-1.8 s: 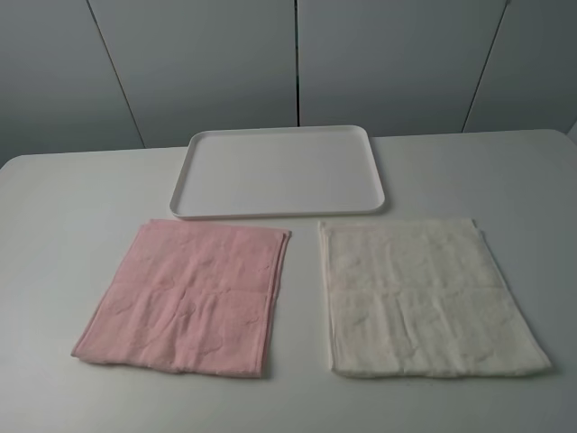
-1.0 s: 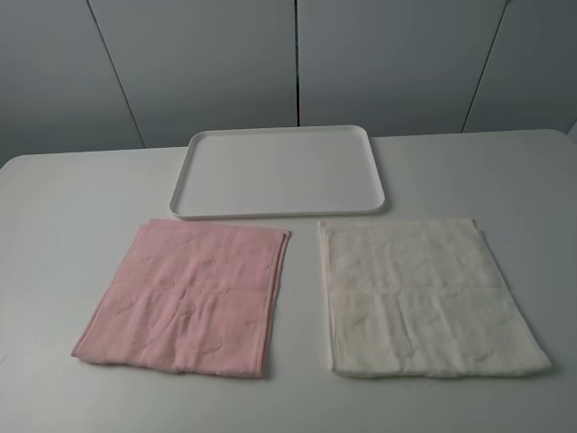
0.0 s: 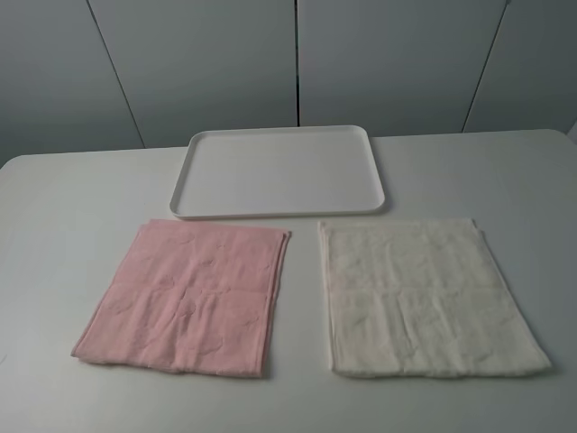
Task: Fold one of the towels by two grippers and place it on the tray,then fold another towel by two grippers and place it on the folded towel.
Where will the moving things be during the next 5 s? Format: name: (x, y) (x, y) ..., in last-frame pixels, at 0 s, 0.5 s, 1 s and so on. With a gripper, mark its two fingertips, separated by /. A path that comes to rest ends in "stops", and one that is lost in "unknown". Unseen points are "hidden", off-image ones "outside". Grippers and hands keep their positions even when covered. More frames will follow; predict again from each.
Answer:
left gripper: outside outside outside outside (91, 269)/(86, 215) (82, 325)/(86, 272) (72, 381)/(87, 330) (77, 388)/(93, 336) stops
right gripper: outside outside outside (478, 215)/(544, 174) (379, 228)/(412, 161) (337, 309)/(357, 247) (295, 390)/(302, 334) (286, 395)/(294, 339) (278, 419)/(285, 363) (247, 430)/(257, 381) (242, 431)/(251, 385)

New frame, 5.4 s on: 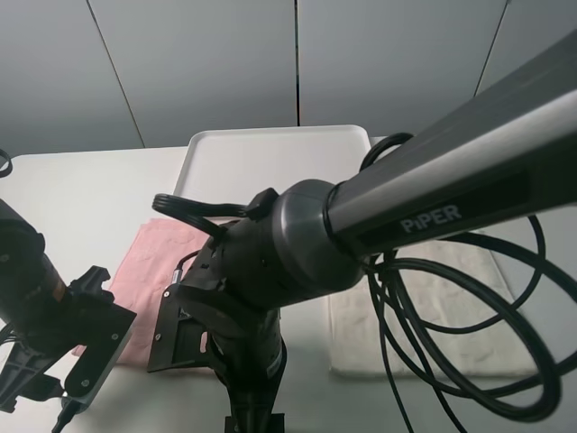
left gripper: (81, 388)/(97, 338) (81, 388)/(97, 338) (81, 388)/(97, 338) (81, 388)/(97, 338) (81, 388)/(97, 338) (81, 388)/(97, 338) (81, 388)/(97, 338) (83, 384)/(99, 336) (90, 365)/(100, 334) (93, 343)/(96, 336) (94, 327)/(96, 320)
right gripper: (245, 431)/(254, 383) (243, 431)/(253, 382) (238, 431)/(248, 380) (236, 430)/(246, 376) (239, 424)/(248, 370) (244, 414)/(252, 364) (247, 389)/(251, 363) (245, 372)/(249, 365) (245, 372)/(249, 365) (243, 364)/(247, 358) (248, 336)/(253, 330)

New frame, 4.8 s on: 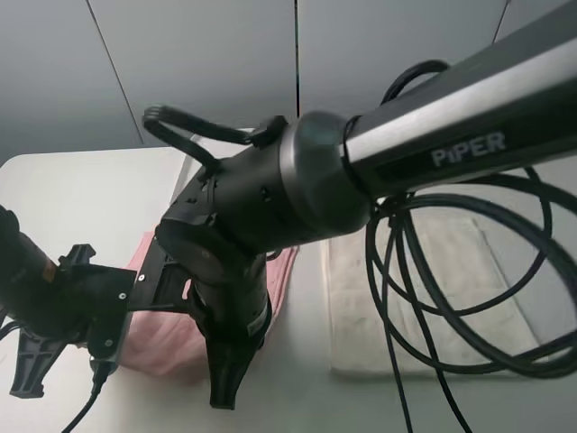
pink towel: (197, 307) (207, 282) (219, 258) (221, 253) (224, 252) (228, 257) stops
left gripper: (88, 342)/(90, 336) (107, 294)/(108, 288) (127, 269)/(126, 262) (133, 246)/(132, 240) (144, 236)/(145, 227) (153, 249)/(162, 224) (131, 227)/(160, 232) (121, 247)/(165, 253) (119, 251)/(163, 259) (118, 253)/(162, 261) (116, 255)/(161, 261)
right gripper: (242, 350)/(246, 344) (262, 307)/(267, 300) (280, 269)/(285, 262) (288, 248)/(293, 242) (289, 243)/(305, 228) (271, 253)/(337, 200) (270, 268)/(341, 225) (277, 280)/(337, 239) (278, 282)/(337, 240) (277, 283)/(337, 242) (275, 284)/(335, 245)

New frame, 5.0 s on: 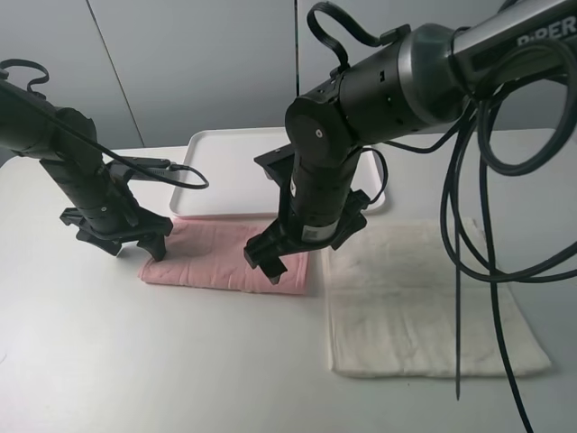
pink towel: (228, 257) (228, 257) (228, 257) (228, 257) (228, 257) (227, 256) (224, 251) (221, 246) (216, 247) (209, 248) (199, 250)
right gripper: (275, 284)/(335, 245) (261, 279)/(325, 256) (252, 273)/(318, 264) (252, 275)/(313, 266) (265, 273)/(310, 263) (276, 268)/(296, 260) (275, 253)/(285, 246) (266, 236)/(275, 229) (256, 240)/(265, 233) (242, 237)/(250, 231) (227, 238)/(235, 233)

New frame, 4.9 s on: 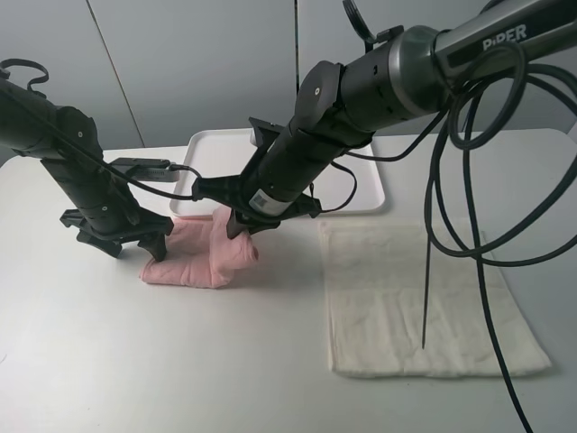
pink towel: (201, 250) (191, 251) (188, 252) (182, 249) (176, 249) (172, 251) (171, 253) (168, 249) stops
left gripper: (117, 257)/(161, 261) (117, 258)/(161, 261) (118, 259)/(162, 262) (120, 256)/(165, 259) (114, 240)/(161, 244) (103, 204)/(152, 209) (94, 179)/(147, 186) (90, 182)/(141, 186) (89, 184)/(138, 188) stops
right gripper: (230, 238)/(238, 233) (210, 239)/(218, 234) (199, 239)/(206, 235) (192, 234)/(199, 232) (189, 233)/(196, 231) (171, 232)/(192, 239) (151, 230)/(184, 242) (134, 224)/(179, 239) (152, 223)/(201, 236) (166, 229)/(212, 243) (166, 235)/(211, 250)

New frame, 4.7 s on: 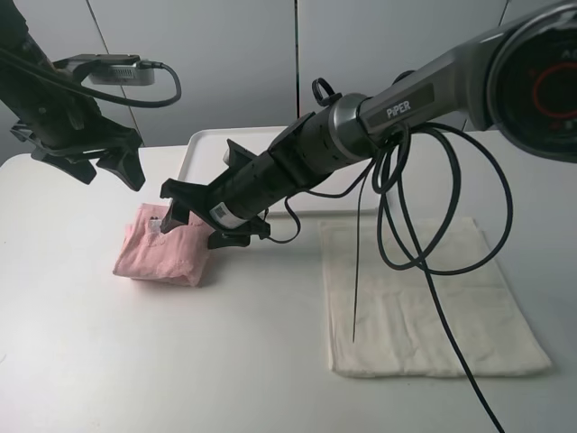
pink towel: (167, 246) (167, 246) (167, 246) (164, 253) (158, 228) (178, 196) (233, 163) (277, 147) (267, 153) (250, 149) (264, 148)
right gripper: (162, 233)/(208, 248) (169, 236)/(214, 251) (183, 242)/(212, 252) (190, 252)/(200, 255) (178, 218)/(185, 220) (194, 182)/(200, 184) (251, 151)/(257, 154) (293, 138)/(299, 141) (284, 145)/(290, 148) (268, 141)/(275, 144) (279, 141)/(286, 144)

